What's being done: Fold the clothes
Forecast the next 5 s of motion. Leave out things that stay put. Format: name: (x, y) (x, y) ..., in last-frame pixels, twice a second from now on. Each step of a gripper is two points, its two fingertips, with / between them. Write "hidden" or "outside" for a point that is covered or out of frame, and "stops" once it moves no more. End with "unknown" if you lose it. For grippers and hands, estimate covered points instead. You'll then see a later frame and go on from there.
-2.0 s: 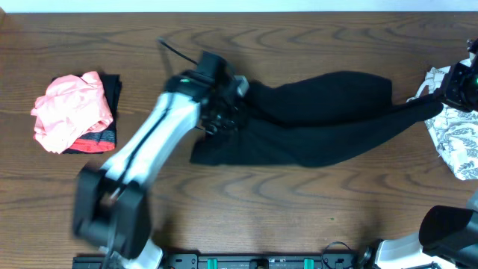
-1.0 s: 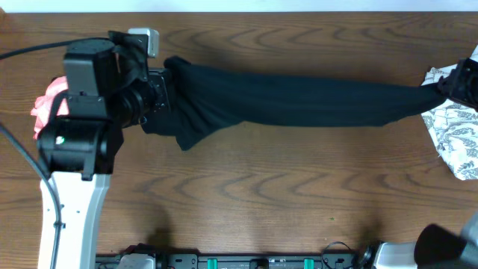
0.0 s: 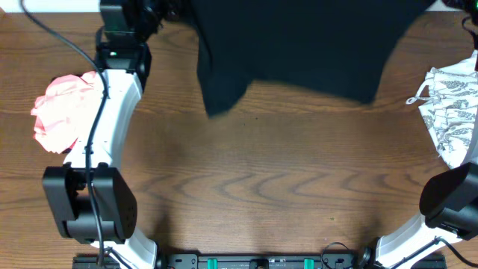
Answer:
black T-shirt: (297, 41) (289, 37) (289, 69) (290, 101) (290, 114) stops
robot's left gripper: outside (189, 48)/(189, 48) (207, 111)/(208, 111) (197, 133)/(211, 131) (196, 108)/(213, 106) (199, 122)/(215, 120) (224, 138)/(238, 134) (222, 133)/(236, 131) (212, 130)/(227, 129) (229, 132)/(229, 132) (218, 123)/(219, 123)
robot's right gripper: outside (420, 51)/(420, 51) (424, 104)/(430, 106) (424, 110)/(433, 113) (424, 111)/(432, 114) (424, 112)/(432, 115) (424, 112)/(432, 114) (424, 112)/(431, 115) (424, 112)/(431, 115) (424, 113)/(431, 115) (427, 106)/(432, 108)

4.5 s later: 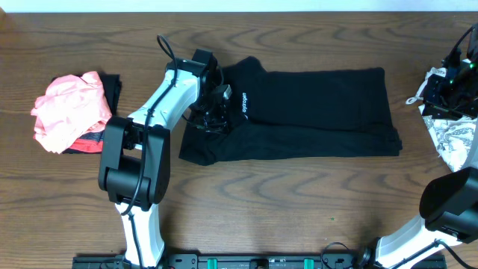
black T-shirt: (290, 114) (290, 114) (290, 114) (290, 114) (290, 114) (290, 114) (290, 114) (290, 114) (290, 114) (290, 106) (295, 96)
robot's left gripper: (229, 132)/(229, 132) (218, 123)/(219, 123) (215, 117)/(216, 117) (215, 117)/(215, 117) (215, 117)/(215, 117) (215, 117)/(215, 117) (215, 117)/(215, 117) (215, 117)/(215, 117) (215, 117)/(215, 117) (210, 96)/(211, 96) (191, 76)/(192, 76)
robot's right gripper: (424, 113)/(431, 115) (427, 106)/(432, 108) (401, 126)/(404, 127) (392, 132)/(396, 134) (383, 137)/(394, 142) (379, 133)/(389, 139) (377, 132)/(387, 137) (375, 127)/(384, 131) (377, 126)/(377, 126) (398, 86)/(398, 86) (425, 67)/(425, 67)

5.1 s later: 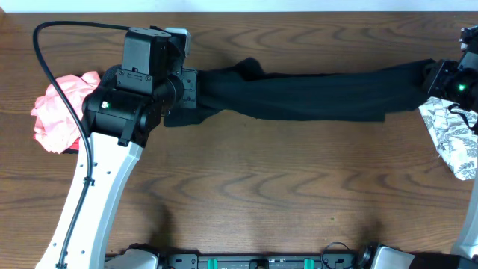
black T-shirt: (297, 94) (300, 82) (299, 52) (294, 60) (290, 68) (291, 99) (292, 112) (288, 110) stops
robot's left gripper: (190, 76)/(191, 76) (192, 47)/(193, 47) outside outside (200, 59)/(200, 59) (197, 121)/(198, 121) (195, 126)/(197, 126) (187, 41)/(188, 41) (185, 102)/(215, 101) (205, 131)/(235, 133) (213, 132)/(240, 135)
robot's right gripper: (425, 67)/(425, 67) (439, 46)/(439, 46) outside outside (385, 65)/(385, 65) (394, 128)/(394, 128) (400, 141)/(400, 141) (403, 66)/(403, 66) (403, 64)/(403, 64) (402, 74)/(402, 74) (402, 75)/(402, 75)

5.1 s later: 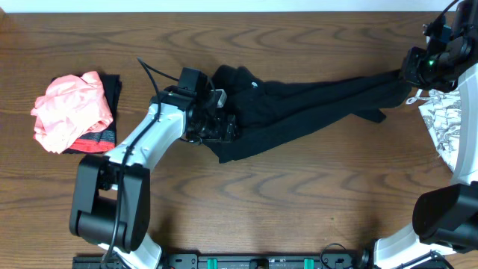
black T-shirt: (288, 112) (288, 112) (289, 112) (293, 106) (303, 89) (299, 97) (294, 80) (284, 31) (278, 21) (281, 59) (283, 94)
robot's left gripper: (215, 133)/(241, 136) (236, 138)/(251, 140) (239, 139)/(243, 140) (236, 111)/(237, 111) (209, 47)/(210, 47) (165, 44)/(167, 45) (174, 9)/(175, 9) outside outside (187, 69)/(187, 70) (181, 118)/(182, 118)
robot's right gripper: (402, 75)/(402, 75) (404, 76)/(404, 76) (404, 77)/(404, 77) (405, 73)/(405, 73) (441, 42)/(441, 42) (468, 20)/(468, 20) (465, 4)/(465, 4) outside outside (390, 63)/(390, 63) (394, 109)/(394, 109)

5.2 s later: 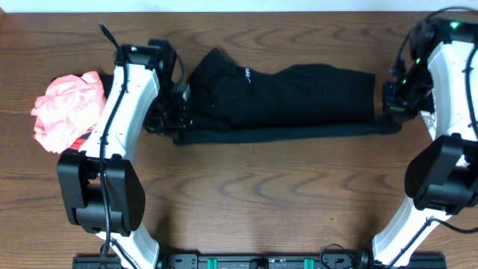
black T-shirt: (282, 104) (280, 125) (280, 125) (280, 125) (280, 125) (280, 125) (279, 125) (278, 126) (277, 129) stops
robot's left gripper: (180, 136)/(181, 136) (164, 159)/(194, 159) (170, 140)/(199, 141) (184, 133)/(210, 140) (188, 140)/(212, 147) (193, 141)/(216, 148) (204, 145)/(208, 146) (207, 177)/(207, 177) (199, 201)/(206, 200) (200, 176)/(221, 175) (208, 67)/(226, 72)
robot's right gripper: (390, 123)/(390, 123) (375, 155)/(387, 157) (373, 153)/(386, 155) (363, 150)/(372, 152) (362, 152)/(369, 154) (362, 152)/(369, 154) (362, 152)/(369, 154) (362, 152)/(368, 153) (362, 152)/(368, 153) (358, 148)/(370, 151) (349, 118)/(360, 121)

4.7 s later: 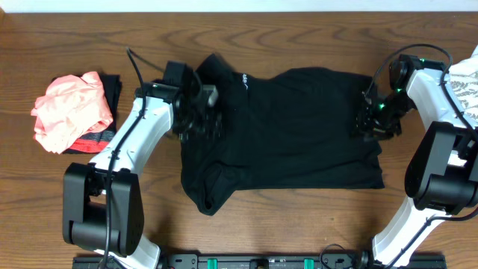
robot's left gripper: (206, 131)/(226, 136) (206, 60)/(227, 64) (210, 58)/(236, 59) (228, 74)/(249, 72) (235, 76)/(238, 76) (216, 104)/(216, 104) (203, 126)/(222, 121) (198, 87)/(224, 84) (179, 61)/(207, 57) (196, 88)/(218, 87) (210, 101)/(212, 100)
robot's right gripper: (352, 136)/(364, 140) (348, 112)/(359, 115) (356, 104)/(366, 107) (364, 104)/(374, 107) (364, 104)/(374, 107) (365, 104)/(374, 108) (365, 106)/(374, 109) (364, 99)/(377, 103) (365, 92)/(379, 97) (365, 94)/(378, 99) (364, 99)/(377, 103)

